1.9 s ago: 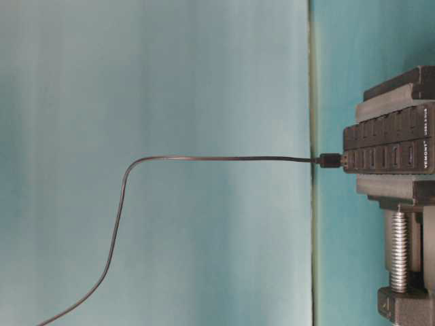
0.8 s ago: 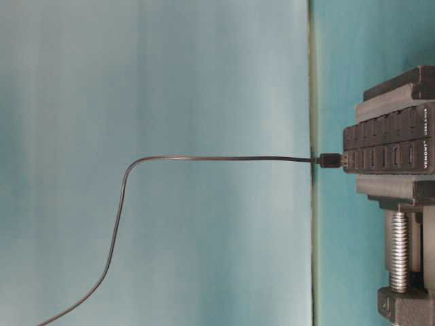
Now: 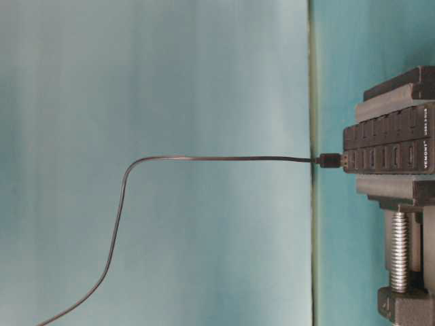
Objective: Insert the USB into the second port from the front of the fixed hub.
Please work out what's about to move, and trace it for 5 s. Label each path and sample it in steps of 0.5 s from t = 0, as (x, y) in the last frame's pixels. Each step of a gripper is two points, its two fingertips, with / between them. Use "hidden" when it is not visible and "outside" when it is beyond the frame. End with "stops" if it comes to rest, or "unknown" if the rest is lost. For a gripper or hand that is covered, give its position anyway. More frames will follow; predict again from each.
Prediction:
robot's right gripper: outside (221, 14)/(220, 15) (254, 65)/(253, 66) (287, 116)/(286, 116) (301, 139)/(300, 139) (307, 137)/(304, 137) (326, 143)/(296, 139) (328, 162)/(300, 155) (332, 169)/(304, 162) (327, 172)/(305, 166) (332, 168)/(317, 164)

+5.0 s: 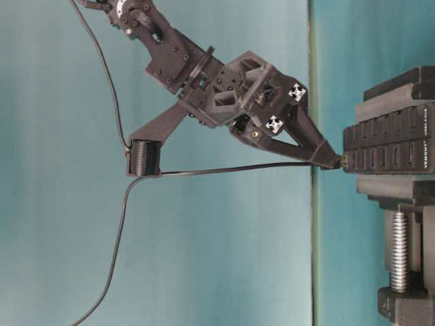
black USB cable plug: (333, 162) (332, 162) (309, 163) (272, 165) (255, 166) (299, 166) (344, 163) (362, 160) (371, 159) (374, 157) (377, 155)
robot's right gripper: (331, 168)/(317, 165) (325, 169)/(321, 168) (281, 172)/(279, 171) (236, 165)/(234, 164) (240, 166)/(238, 166) (287, 169)/(285, 169) (331, 168)/(327, 168) (346, 165)/(343, 165) (359, 164)/(356, 164) (362, 161)/(358, 161) (366, 159)/(362, 159)

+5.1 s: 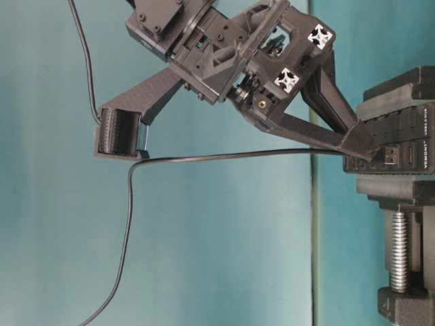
robot's right gripper: (368, 157)/(364, 157) (374, 159)/(370, 159) (383, 152)/(379, 152) (393, 149)/(389, 149) (396, 144)/(392, 145) (400, 147)/(396, 148) (406, 149)/(395, 149) (419, 152)/(381, 154) (393, 156)/(358, 157) (353, 127)/(325, 133) (301, 94)/(283, 106)

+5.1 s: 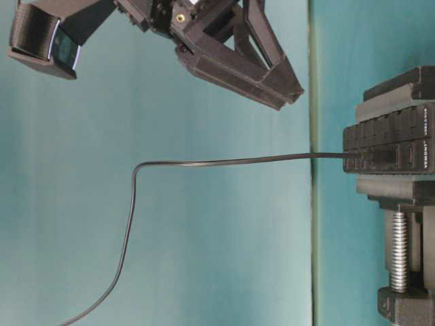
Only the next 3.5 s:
robot's right gripper: (299, 93)/(281, 105) (292, 98)/(276, 109) (297, 95)/(279, 108) (314, 94)/(291, 108) (322, 93)/(295, 109) (308, 105)/(285, 118) stops

